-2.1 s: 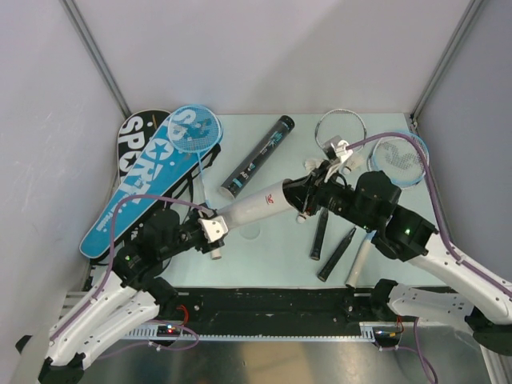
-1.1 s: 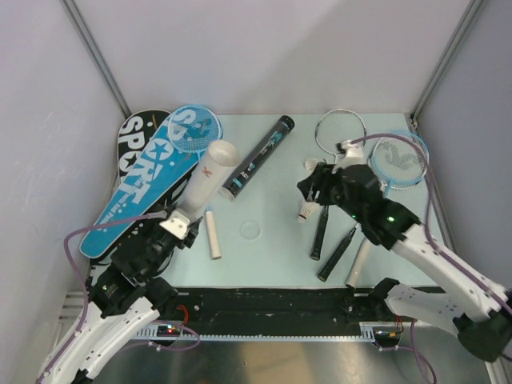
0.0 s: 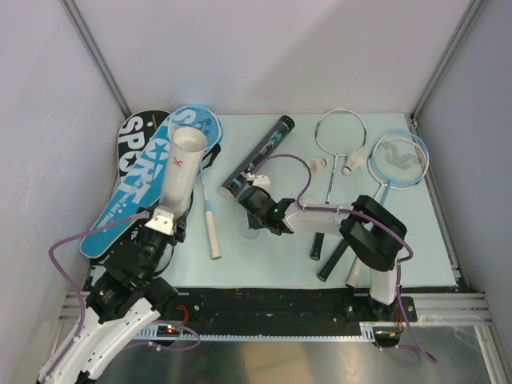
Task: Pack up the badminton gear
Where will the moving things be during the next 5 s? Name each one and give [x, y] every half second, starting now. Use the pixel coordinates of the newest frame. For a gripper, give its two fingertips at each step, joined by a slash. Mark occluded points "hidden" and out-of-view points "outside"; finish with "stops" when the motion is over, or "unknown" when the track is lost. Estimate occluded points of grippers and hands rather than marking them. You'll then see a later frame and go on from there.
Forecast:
white shuttlecock tube: [182, 174] [182, 174] [204, 182] [224, 189] [235, 196] [245, 202] [254, 208] [254, 209] [254, 210] stops
clear lid of white tube: [250, 230] [250, 230] hidden hidden hidden hidden [291, 196] [289, 197] stops
robot's left gripper: [166, 200]/[187, 208] [167, 200]/[188, 208] [181, 201]/[200, 212] [202, 209]/[217, 224] [210, 212]/[221, 230] [214, 212]/[223, 231] [215, 213]/[223, 232] [215, 214]/[223, 233] [214, 214]/[223, 233] [213, 220]/[220, 239] [216, 223]/[224, 242]
robot's right gripper: [251, 221]/[256, 220] [256, 224]/[259, 223] [266, 218]/[266, 218] [298, 171]/[298, 171] [321, 172]/[321, 172] [302, 189]/[302, 189] [298, 190]/[298, 190] [295, 192]/[299, 189] [288, 195]/[298, 189] [282, 204]/[289, 198] [285, 202]/[288, 199]

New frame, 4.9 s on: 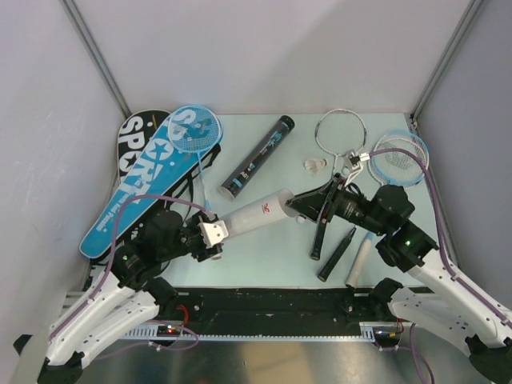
white shuttlecock tube: [252, 215] [254, 206] [250, 192] [255, 194] [261, 202] [263, 207] stops
clear lid of white tube: [286, 202] [290, 187] [286, 141] [281, 135] [287, 149] [290, 161] [290, 161] [290, 161] [290, 161] [290, 161] hidden
clear lid of black tube: [286, 122] [286, 122] [286, 122] [286, 122] [286, 122] [286, 122] [286, 122] [286, 122] [286, 121] [282, 119] [297, 109]
robot's left gripper: [215, 223]/[223, 242] [220, 216]/[230, 235] [234, 201]/[247, 215] [244, 212]/[260, 219] [248, 211]/[266, 217] [244, 192]/[267, 202] [225, 162]/[248, 172] [231, 172]/[250, 182] [234, 178]/[248, 185] [231, 171]/[247, 177] [228, 173]/[245, 178]
robot's right gripper: [285, 203]/[288, 200] [298, 191]/[303, 189] [328, 186]/[342, 186] [329, 199]/[348, 202] [327, 203]/[348, 206] [329, 206]/[350, 208] [327, 211]/[348, 212] [328, 213]/[348, 212] [326, 210]/[346, 212] [326, 198]/[344, 202] [313, 184]/[329, 191]

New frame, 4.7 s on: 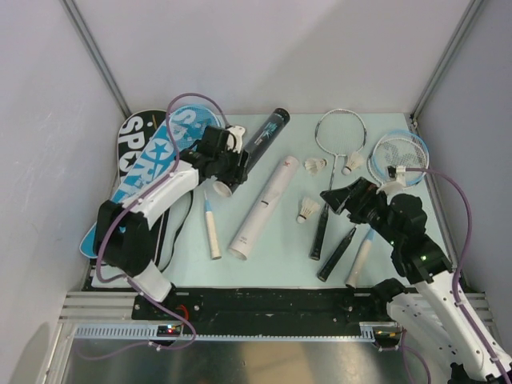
black shuttlecock tube: [252, 152] [271, 156] [286, 165] [290, 178] [291, 188] [289, 203] [288, 201] [276, 200] [255, 199] [244, 209] [239, 217]
clear lid of black tube: [282, 114] [310, 104] [334, 106] [345, 119] [343, 128] [335, 139] [333, 137] [319, 137] [296, 139] [293, 162] [296, 179]
robot's left gripper: [230, 172]/[246, 177] [231, 177]/[247, 183] [251, 205]/[260, 217] [253, 215]/[260, 229] [258, 218]/[264, 232] [268, 205]/[275, 224] [286, 209]/[292, 223] [288, 214]/[292, 224] [257, 208]/[263, 221] [231, 209]/[241, 228] [229, 216]/[238, 235]
robot's right gripper: [322, 193]/[340, 199] [303, 175]/[318, 180] [295, 163]/[306, 163] [297, 159]/[306, 156] [299, 162]/[307, 160] [297, 177]/[303, 176] [294, 176]/[301, 174] [295, 178]/[304, 175] [320, 182]/[334, 177] [322, 173]/[330, 162] [298, 177]/[302, 173]

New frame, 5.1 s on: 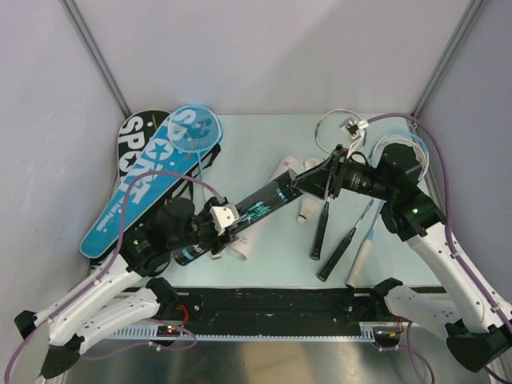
black shuttlecock tube: [239, 218] [241, 216] [243, 215] [238, 213] [210, 193] [190, 184] [198, 194] [221, 210] [231, 218] [237, 224] [237, 222]
clear lid of black tube: [297, 181] [299, 180] [302, 179] [310, 177] hidden hidden [282, 250] stops
robot's left gripper: [229, 216]/[238, 236] [228, 218]/[237, 237] [231, 212]/[241, 232] [226, 214]/[236, 233] [195, 192]/[212, 205] [176, 189]/[197, 198] [189, 199]/[208, 210] [214, 213]/[227, 230] [230, 227]/[238, 246] stops
robot's right gripper: [292, 182]/[296, 178] [290, 181]/[290, 181] [298, 178]/[298, 178] [313, 169]/[313, 169] [293, 202]/[293, 202] [274, 247]/[274, 247] [275, 249]/[281, 245] [294, 209]/[304, 206] [304, 198]/[316, 197] [304, 196]/[316, 196] [308, 203]/[309, 203]

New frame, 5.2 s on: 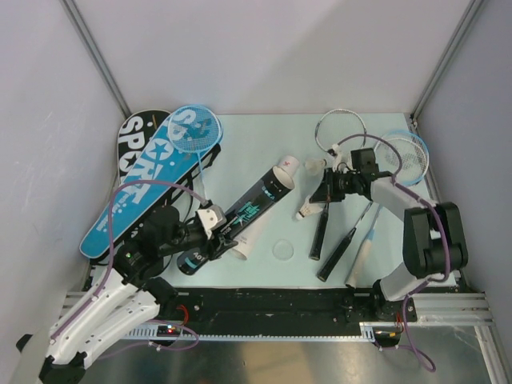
white shuttlecock: [308, 208] [323, 167] [312, 175] [296, 194] [293, 203] [290, 206] hidden [286, 187] [279, 185] stops
robot's right gripper: [310, 200]/[310, 200] [331, 165]/[331, 165] [325, 174]/[325, 174] [305, 194]/[305, 194] [292, 209]/[292, 209] [286, 206]/[286, 206] [295, 199]/[298, 193] [327, 164]/[338, 160] [356, 141]/[371, 143] [364, 142]/[375, 147] [357, 147]/[365, 152]

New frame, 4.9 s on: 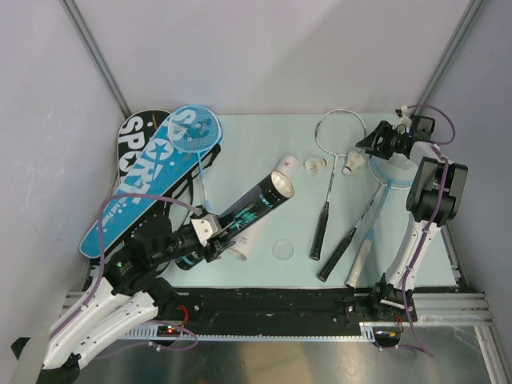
white shuttlecock: [353, 162] [352, 164] [353, 168] [353, 170] [355, 170] [355, 156] [337, 144] [304, 166] [288, 188] [280, 195] hidden
robot's right gripper: [357, 145]/[366, 151] [357, 155]/[361, 157] [358, 159]/[361, 161] [359, 162]/[362, 164] [361, 165]/[361, 165] [367, 147]/[367, 147] [343, 134]/[343, 134] [307, 168]/[307, 168] [292, 187]/[292, 187] [277, 200]/[277, 200] [275, 203]/[278, 197]

